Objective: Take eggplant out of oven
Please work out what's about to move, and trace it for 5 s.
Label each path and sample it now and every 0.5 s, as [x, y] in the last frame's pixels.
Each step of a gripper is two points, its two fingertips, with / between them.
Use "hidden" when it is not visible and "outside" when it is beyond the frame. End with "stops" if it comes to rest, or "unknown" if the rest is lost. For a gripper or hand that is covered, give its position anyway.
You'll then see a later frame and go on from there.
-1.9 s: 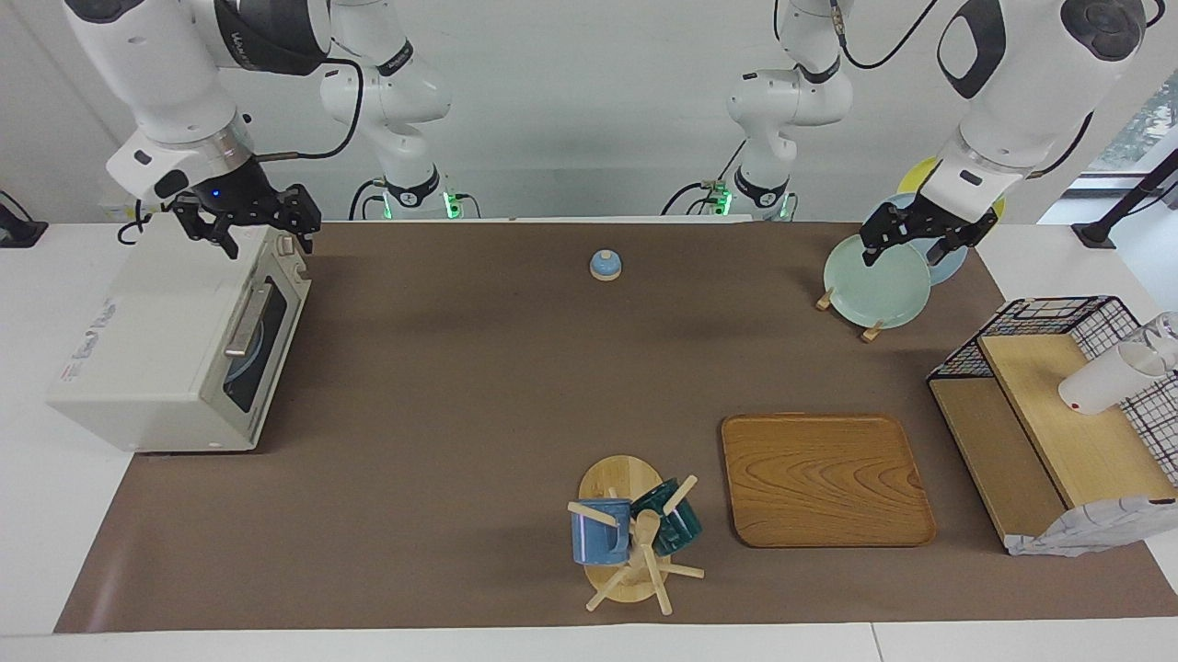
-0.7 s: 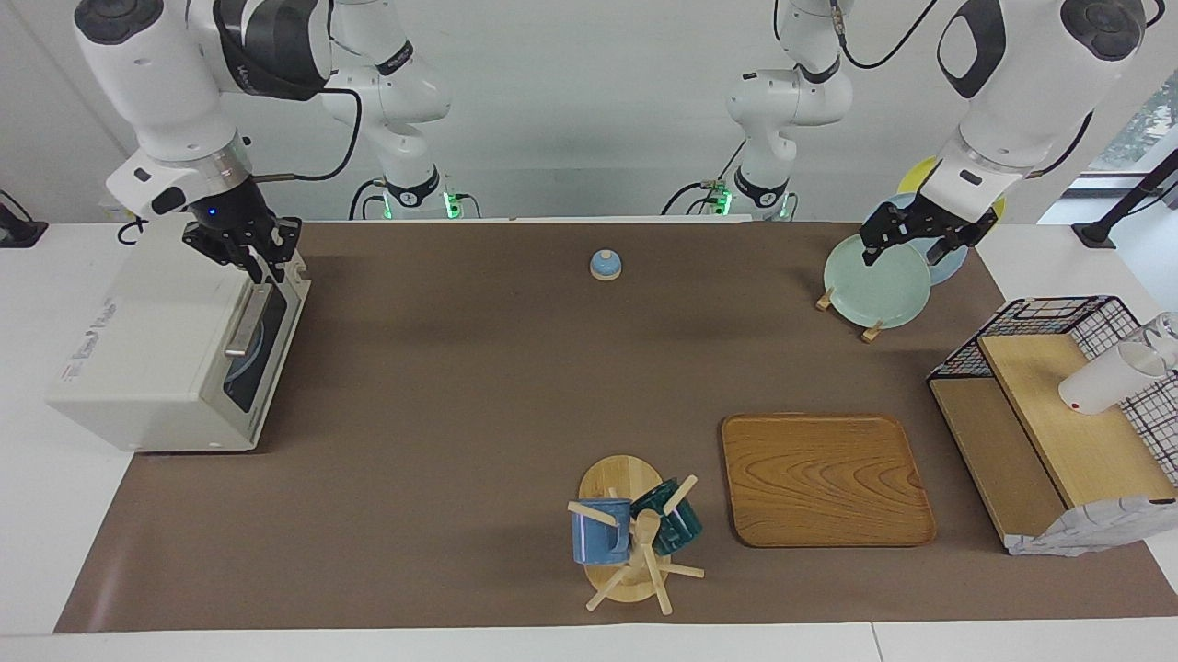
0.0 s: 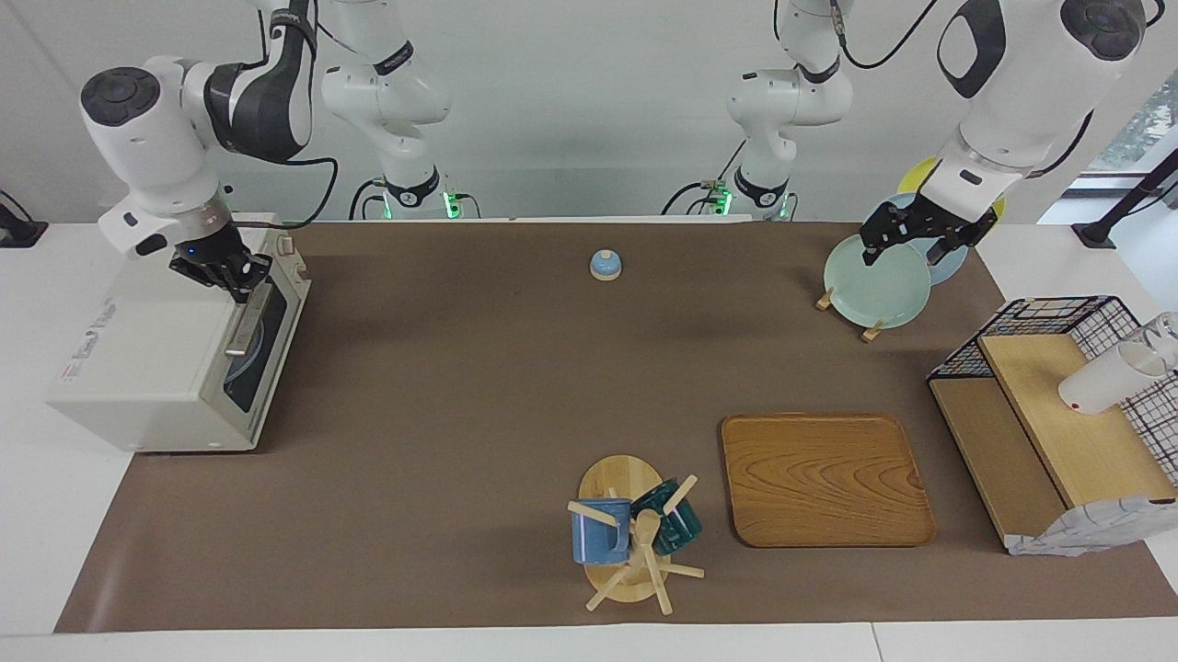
oven door with glass window: [261, 348] [261, 348] [263, 348] [289, 356] [312, 363] [317, 368] stops
light blue plate: [241, 348] [241, 348] [241, 348] [246, 348] [251, 348] [257, 350] [263, 351] [268, 351] [269, 351] [265, 351] [294, 348]
dark purple eggplant: hidden hidden hidden hidden [227, 346] [233, 348] [239, 349] [244, 349] [245, 349] [242, 349] [274, 347]
robot's right gripper: [242, 298]/[242, 298] [251, 305]/[252, 305] [259, 307]/[260, 307] [321, 325]/[322, 325] [362, 359]/[363, 359] [369, 366]/[369, 366] [371, 369]/[372, 369] [391, 366]/[392, 366] [314, 344]/[338, 348] [304, 352]/[329, 353] [326, 339]/[328, 339]

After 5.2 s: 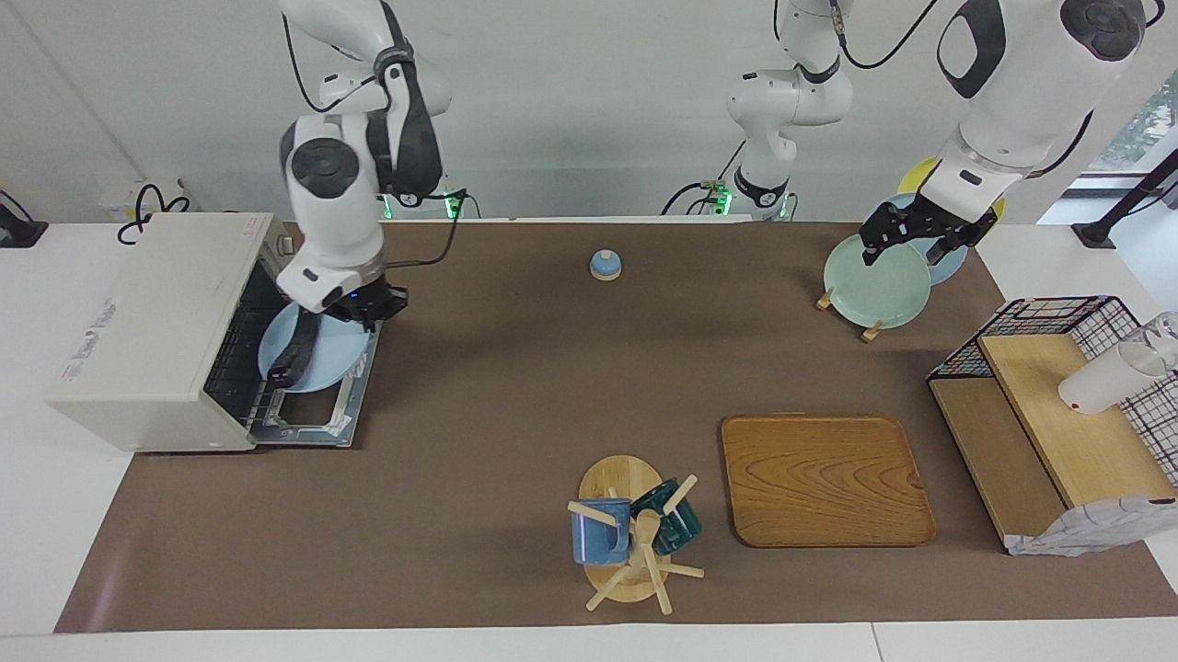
oven door with glass window: [320, 371] [320, 371] [320, 371] [320, 371] [320, 371] [320, 371] [320, 371] [314, 366] [292, 354] [268, 348] [261, 348]
light blue plate: [313, 346] [485, 327] [590, 355] [612, 357] stops
dark purple eggplant: [294, 346] [464, 326] [571, 351] [593, 353] [595, 353] [595, 353] [595, 353] [595, 353] [599, 357] [666, 375] [793, 421]
robot's left gripper: [872, 260]/[933, 257] [872, 260]/[933, 257] [872, 260]/[933, 257] [872, 259]/[932, 257] [866, 262]/[927, 260] [704, 304]/[760, 310] [593, 347]/[641, 355] [575, 349]/[621, 359] [582, 354]/[612, 361] [639, 372]/[655, 373] [808, 418]/[825, 417]
robot's right gripper: [374, 328]/[376, 328] [538, 321]/[540, 321] [642, 355]/[644, 355] [655, 352]/[669, 354] [553, 360]/[560, 361] [401, 367]/[402, 367] [381, 367]/[381, 368] [374, 365]/[374, 365] [324, 338]/[325, 338] [255, 318]/[262, 318] [249, 289]/[267, 288]

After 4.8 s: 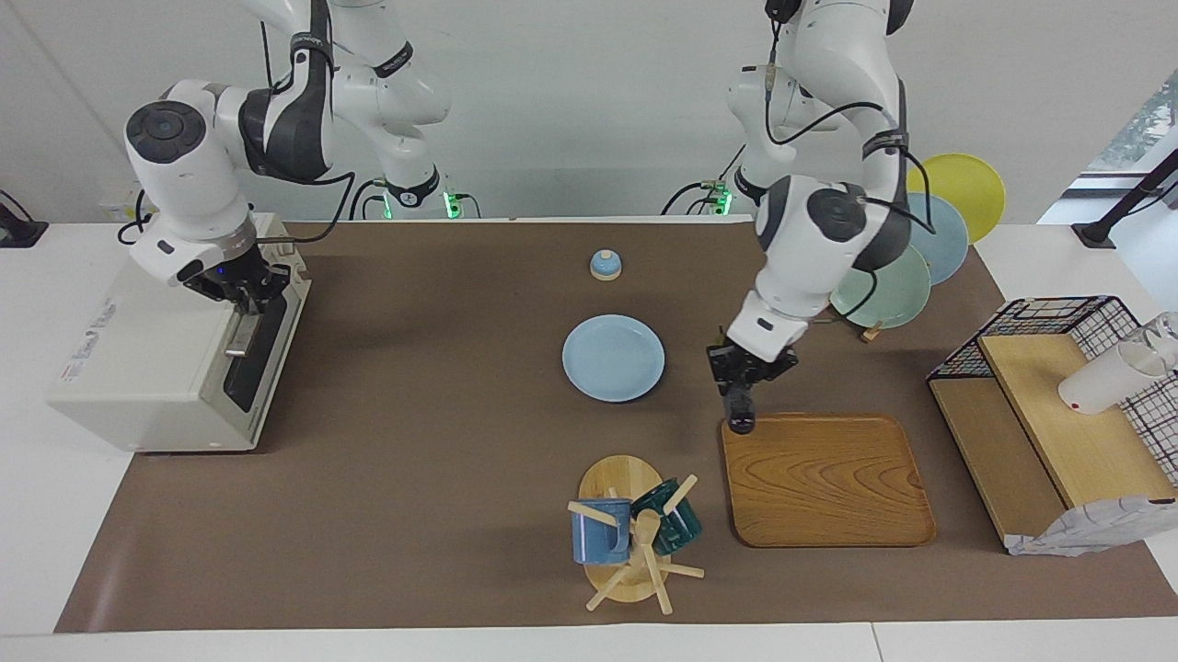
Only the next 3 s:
dark purple eggplant: [734, 392] [839, 445] [839, 456] stops
robot's left gripper: [725, 393]/[743, 392] [836, 457]/[853, 455] [833, 468]/[857, 466] [863, 435]/[916, 430] [916, 299]/[976, 294] [892, 238]/[951, 235] [894, 236]/[953, 233]
robot's right gripper: [246, 309]/[259, 309] [252, 265]/[278, 263] [267, 258]/[326, 249] [260, 254]/[326, 246] [258, 255]/[324, 249] stops

